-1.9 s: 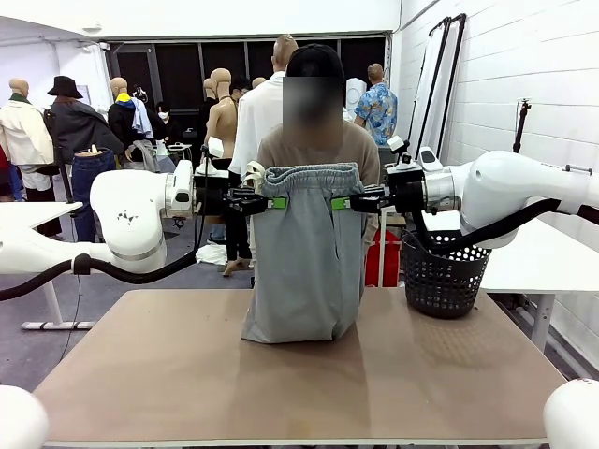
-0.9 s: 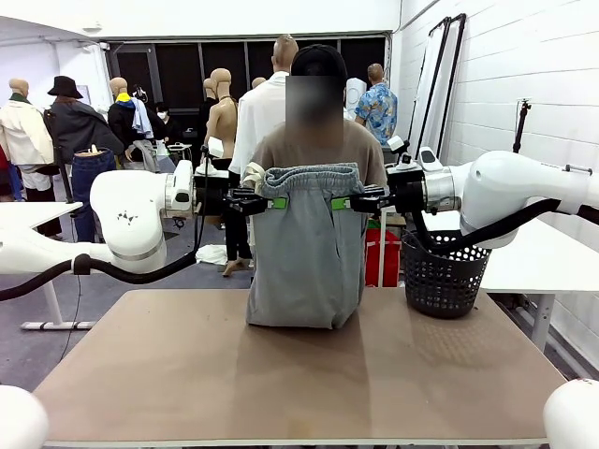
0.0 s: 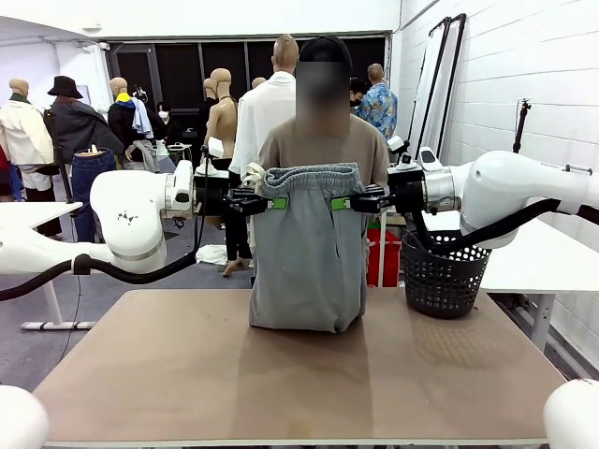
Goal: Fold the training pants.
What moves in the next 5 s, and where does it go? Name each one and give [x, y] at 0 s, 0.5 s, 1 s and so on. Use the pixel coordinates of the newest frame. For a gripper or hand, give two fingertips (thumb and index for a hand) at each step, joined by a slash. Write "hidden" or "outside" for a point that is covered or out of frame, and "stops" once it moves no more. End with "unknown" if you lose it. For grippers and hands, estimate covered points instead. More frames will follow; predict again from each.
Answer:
hand on the left: outside outside outside outside outside outside [283, 171]/[290, 169] [279, 159]/[279, 166] [277, 160]/[278, 168] [275, 165]/[279, 171] [285, 168]/[290, 176]
hand on the right: outside outside outside outside outside outside [358, 175]/[361, 181] [357, 160]/[362, 166] [342, 162]/[342, 170] [323, 168]/[317, 180] [320, 170]/[313, 182]

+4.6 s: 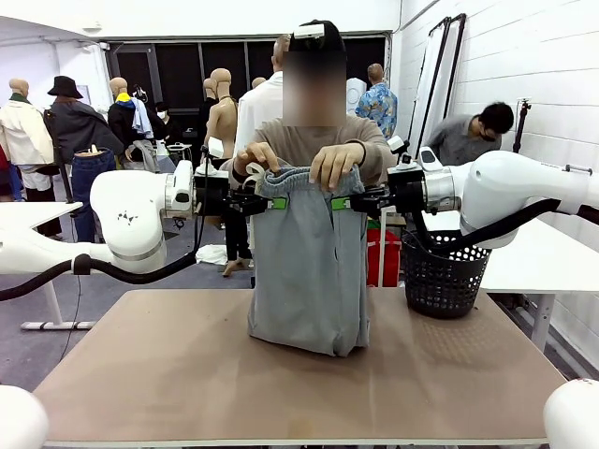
hand on the left: [275, 166]/[279, 172] [287, 168]/[293, 178] [299, 170]/[306, 183] [307, 172]/[311, 185] [309, 171]/[312, 185] [311, 171]/[312, 184] [312, 170]/[313, 184] [311, 170]/[312, 184] [311, 170]/[313, 184] [312, 171]/[316, 184] [313, 171]/[320, 183]
hand on the right: [319, 169]/[312, 181] [320, 170]/[313, 182] [321, 170]/[315, 182] [321, 168]/[319, 179] [321, 154]/[342, 159] [354, 171]/[363, 164] [379, 251]/[386, 257] [385, 263]/[391, 268] [382, 266]/[387, 272] [380, 271]/[384, 278] [378, 275]/[382, 283]

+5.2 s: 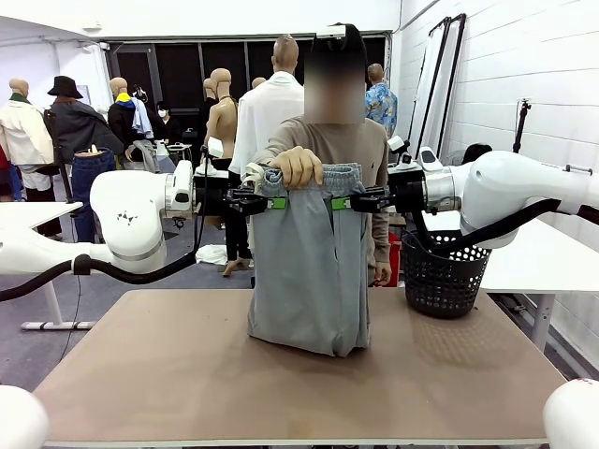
robot's left gripper: [283, 203]/[282, 202] [282, 204]/[280, 199] [278, 206]/[274, 196] [270, 207]/[264, 194] [261, 206]/[255, 193] [258, 207]/[250, 193] [258, 207]/[250, 193] [258, 207]/[249, 192] [257, 207]/[248, 191] stops
robot's right gripper: [334, 202]/[334, 203] [336, 201]/[335, 205] [342, 199]/[340, 207] [350, 195]/[347, 203] [356, 192]/[353, 200] [360, 190]/[356, 198] [365, 185]/[360, 194] [371, 185]/[366, 194] [381, 186]/[375, 196] [391, 188]/[384, 198] [388, 190]/[381, 199]

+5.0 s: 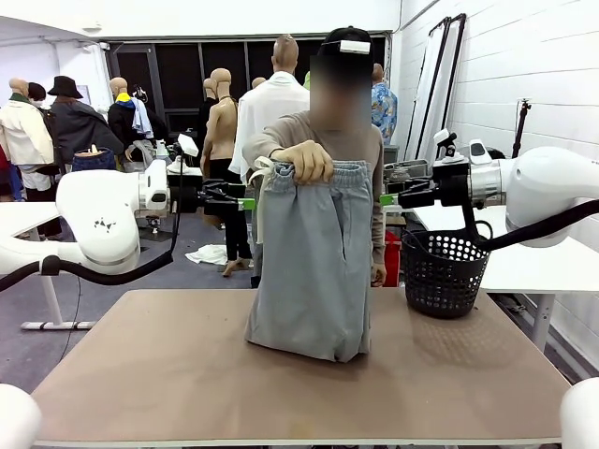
robot's left gripper: [253, 204]/[244, 190] [255, 205]/[248, 192] [258, 206]/[251, 192] [261, 206]/[255, 192] [266, 205]/[260, 193] [274, 206]/[269, 194] [279, 207]/[274, 195] [282, 204]/[278, 196] [284, 203]/[283, 201] stops
robot's right gripper: [388, 190]/[381, 199] [384, 189]/[378, 197] [372, 191]/[368, 199] [368, 193]/[363, 201] [361, 196]/[358, 203] [360, 196]/[356, 202] [355, 199]/[351, 205] [350, 199]/[348, 203] stops

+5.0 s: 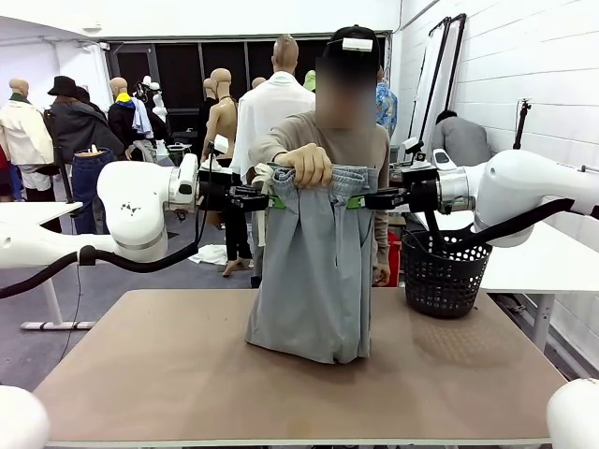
hand on the right: [377, 278]/[381, 286] [377, 278]/[381, 286] [377, 278]/[381, 286] [378, 277]/[382, 285] [378, 276]/[383, 285] [377, 277]/[381, 285] [376, 277]/[379, 285] [376, 275]/[378, 284] [375, 275]/[377, 283] [375, 273]/[378, 281] [423, 232]/[434, 233]

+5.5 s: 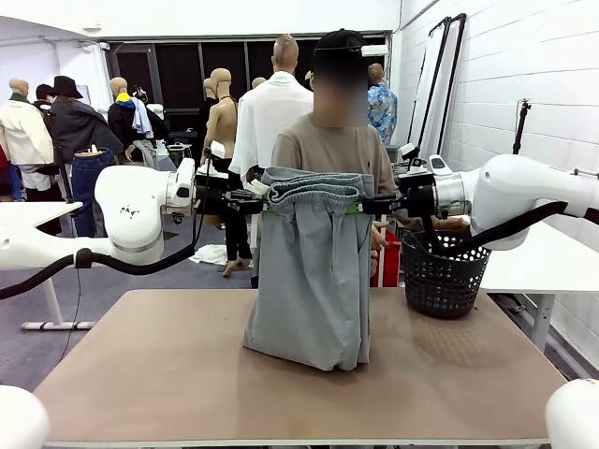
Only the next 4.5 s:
gray training pants: [312, 268] [310, 263] [308, 257] [307, 233] [297, 217] [298, 234] [299, 251] [300, 268] [299, 283] [299, 298]
black plastic basket: [446, 272] [451, 255] [458, 235] [467, 203] [470, 201] [471, 203] stops
hand on the left: [387, 224]/[388, 246] [406, 215]/[411, 230] [424, 203]/[431, 213] [452, 182]/[460, 194] [471, 181]/[478, 192] [440, 214]/[444, 224] [410, 248]/[411, 257] [386, 275]/[384, 283] outside outside
hand on the right: [453, 229]/[466, 225] [452, 213]/[465, 212] [453, 194]/[465, 195] outside outside outside outside outside outside outside
robot's left gripper: [278, 207]/[277, 206] [275, 201]/[275, 201] [278, 189]/[277, 188] [277, 166]/[276, 165] [275, 153]/[274, 152] [272, 179]/[272, 178] [272, 195]/[272, 194] [271, 218]/[270, 218] [267, 243]/[266, 244] [264, 255]/[263, 256]
robot's right gripper: [347, 207]/[346, 208] [340, 201]/[340, 201] [335, 185]/[335, 185] [331, 159]/[331, 159] [323, 150]/[322, 151] [317, 177]/[316, 178] [323, 199]/[323, 200] [327, 224]/[327, 224] [329, 247]/[329, 247] [330, 259]/[330, 259]

